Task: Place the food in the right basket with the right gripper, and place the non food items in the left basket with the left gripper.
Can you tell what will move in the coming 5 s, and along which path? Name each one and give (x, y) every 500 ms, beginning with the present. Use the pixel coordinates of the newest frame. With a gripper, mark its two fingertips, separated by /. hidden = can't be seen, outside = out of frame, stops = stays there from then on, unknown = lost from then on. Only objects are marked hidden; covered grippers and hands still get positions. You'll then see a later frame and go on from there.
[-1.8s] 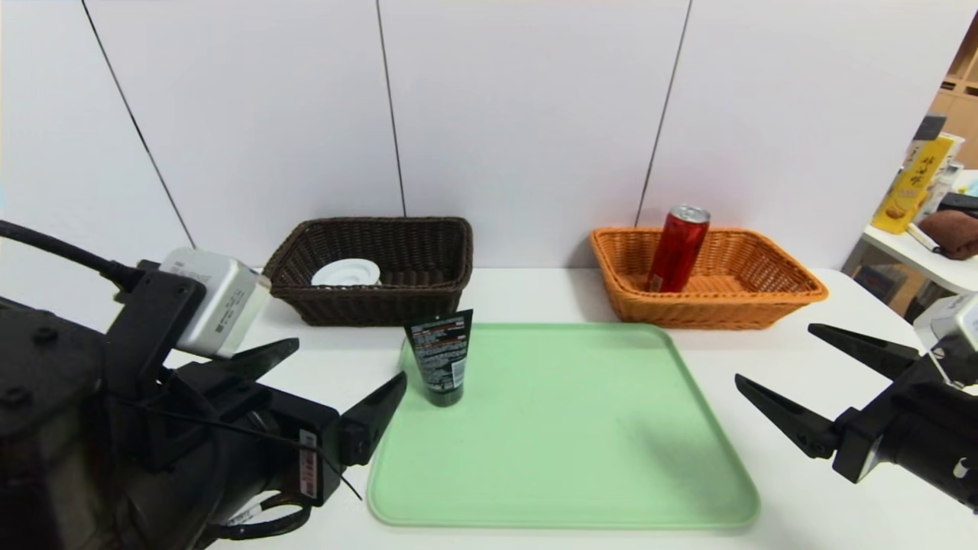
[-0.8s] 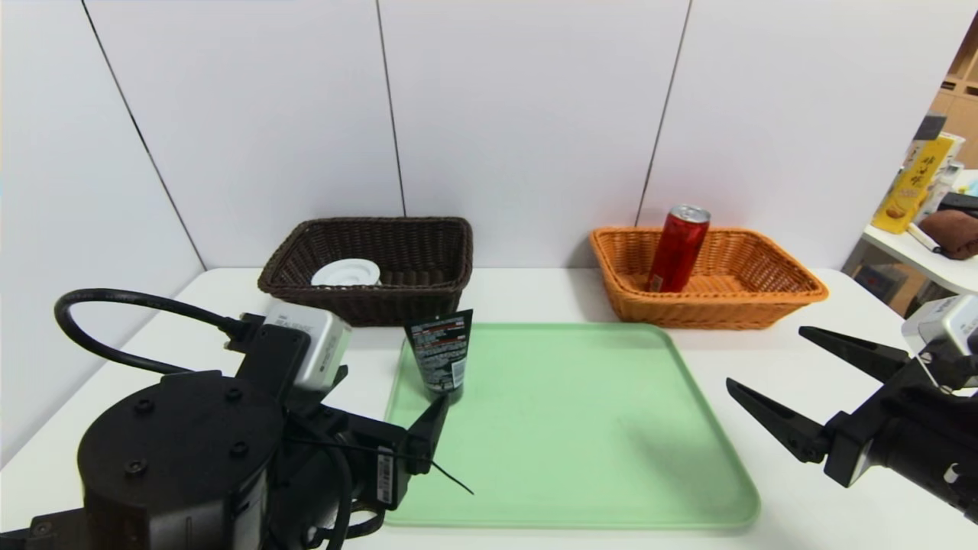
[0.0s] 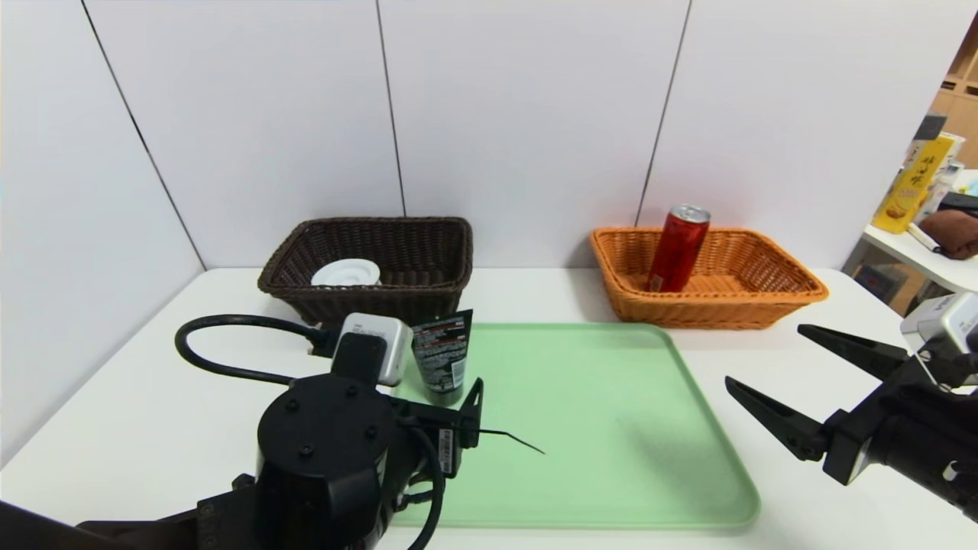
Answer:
left gripper: (387, 367)/(480, 379) (388, 362)/(477, 369) (399, 359)/(483, 363) (399, 357)/(481, 358) (406, 350)/(484, 351) (402, 343)/(477, 343) (410, 335)/(480, 333) (415, 335)/(484, 334) (416, 335)/(484, 335) (424, 333)/(470, 332) (432, 330)/(461, 330)

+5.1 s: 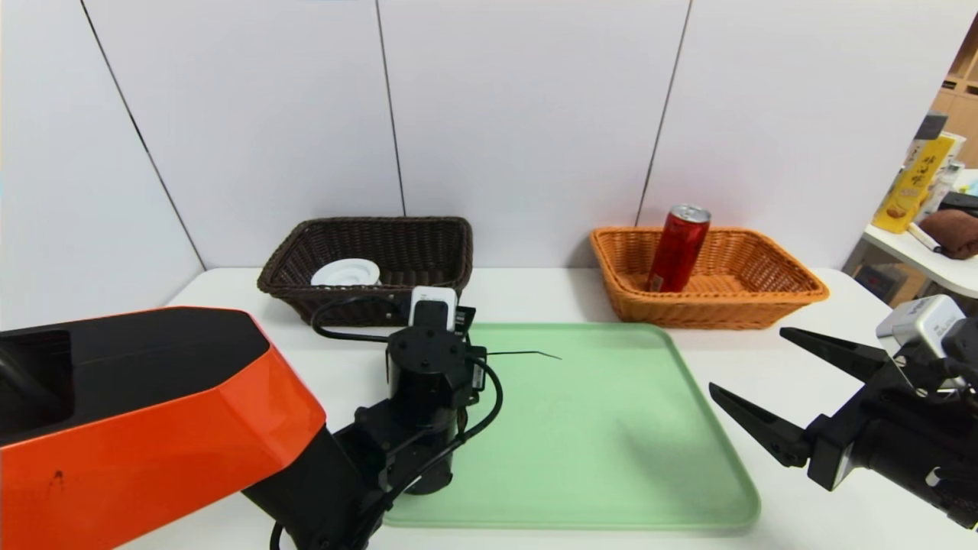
black cosmetic tube: (445, 353) (426, 300) (406, 247) (385, 188) (377, 165) (384, 196) hidden hidden hidden hidden (381, 241)
left gripper: (432, 330)/(460, 330) (411, 285)/(441, 285) (390, 241)/(422, 241) (369, 189)/(401, 189) (363, 169)/(393, 169) (372, 208)/(398, 208) (376, 238)/(402, 238) (374, 245)/(411, 245) (363, 243)/(425, 243) (359, 236)/(423, 236) (352, 229)/(429, 229)

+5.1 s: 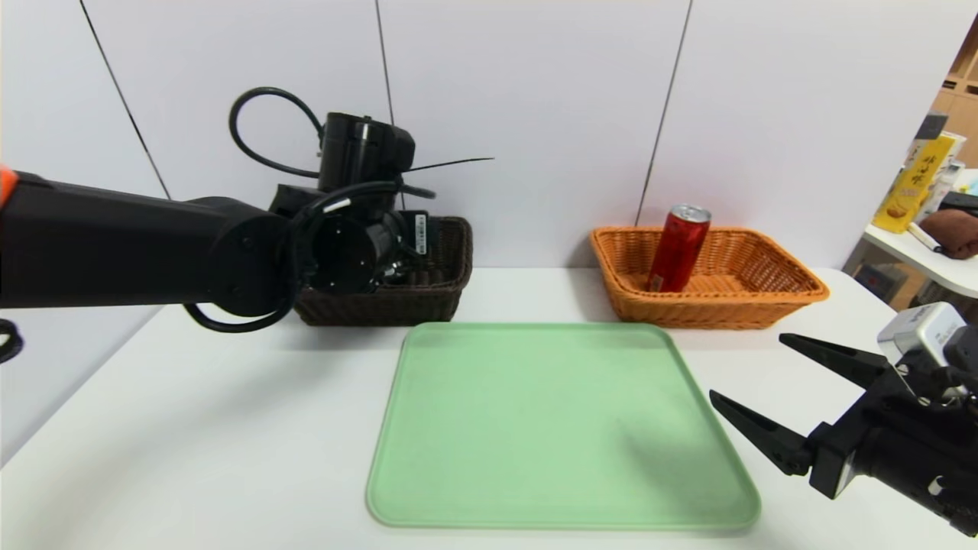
left gripper: (351, 228)/(429, 228) (285, 234)/(379, 239) (189, 260)/(302, 267) (86, 293)/(211, 296) (19, 338)/(125, 335) (0, 367)/(81, 359) outside outside outside outside (0, 539)/(18, 522)
right gripper: (709, 393)/(779, 336) (710, 385)/(782, 332) (727, 367)/(804, 323) (766, 346)/(858, 313) (836, 342)/(936, 319) (880, 347)/(976, 328) outside outside outside outside outside

